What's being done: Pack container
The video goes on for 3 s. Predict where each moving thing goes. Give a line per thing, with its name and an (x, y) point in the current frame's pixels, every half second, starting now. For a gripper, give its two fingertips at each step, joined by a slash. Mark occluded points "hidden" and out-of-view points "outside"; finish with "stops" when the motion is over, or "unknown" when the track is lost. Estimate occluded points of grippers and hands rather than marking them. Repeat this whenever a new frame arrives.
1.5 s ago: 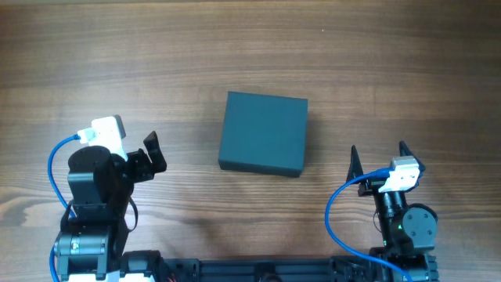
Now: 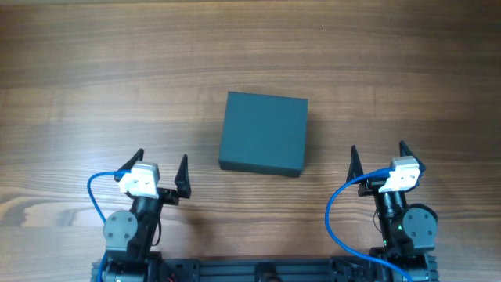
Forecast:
robot's left gripper: (144, 150)/(185, 156) (159, 150)/(198, 163) (153, 150)/(193, 160) (144, 151)/(183, 155) stops

